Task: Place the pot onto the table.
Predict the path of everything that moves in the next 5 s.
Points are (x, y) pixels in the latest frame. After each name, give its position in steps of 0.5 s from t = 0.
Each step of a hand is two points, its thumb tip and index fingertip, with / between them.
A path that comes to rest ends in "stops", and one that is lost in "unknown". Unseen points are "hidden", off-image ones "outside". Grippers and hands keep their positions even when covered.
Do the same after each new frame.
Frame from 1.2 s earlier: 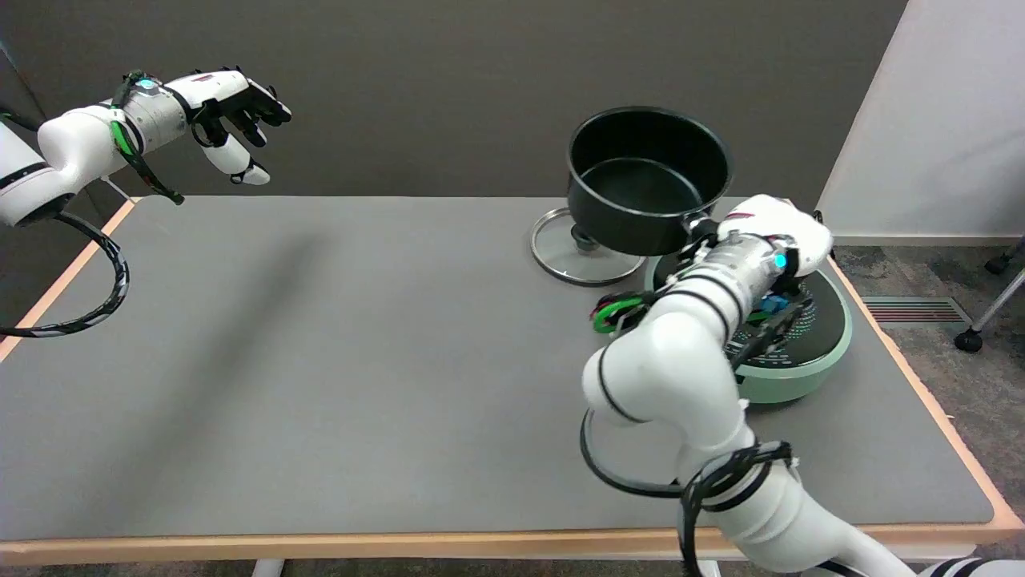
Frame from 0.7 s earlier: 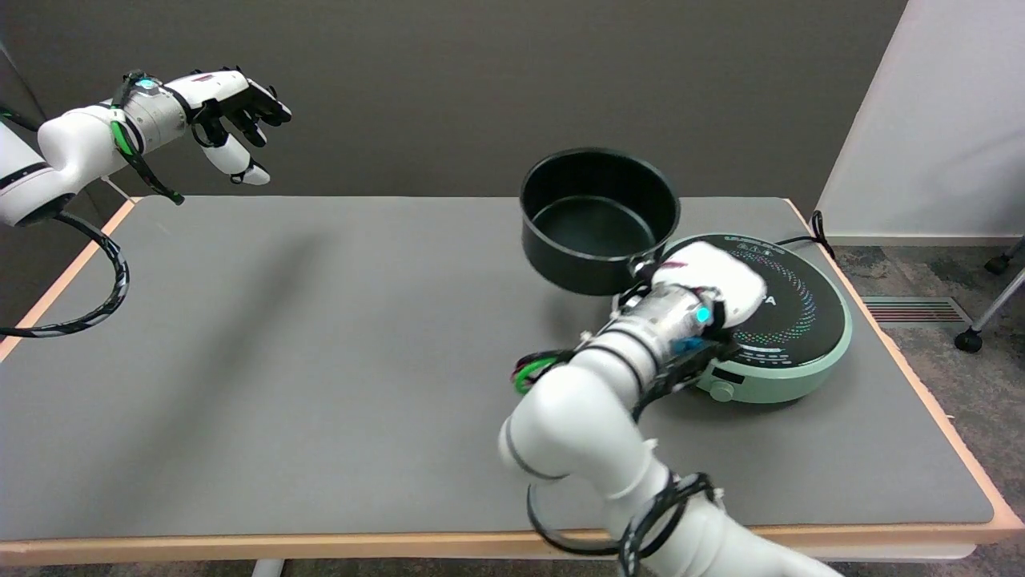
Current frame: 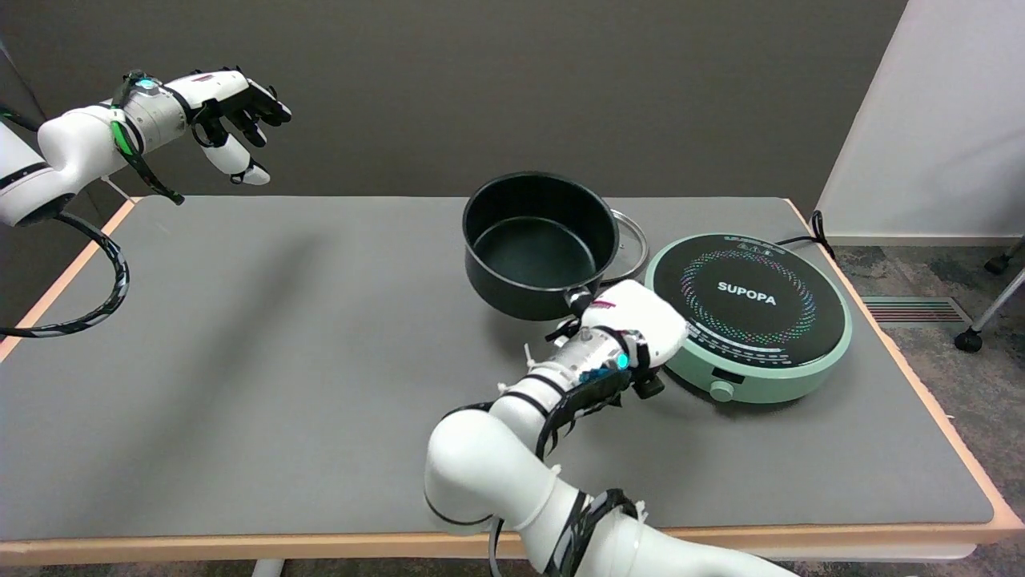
black saucepan: (548, 256) (535, 285) (533, 294) stops
right robot hand: (570, 316)/(591, 306) (558, 349)/(578, 338) (555, 360)/(576, 347) (557, 355)/(578, 343) (558, 351)/(578, 338) (557, 348)/(577, 333) (540, 354)/(582, 315) (513, 364)/(590, 290) (486, 374)/(599, 265) (520, 321)/(661, 192) (594, 224)/(758, 86)

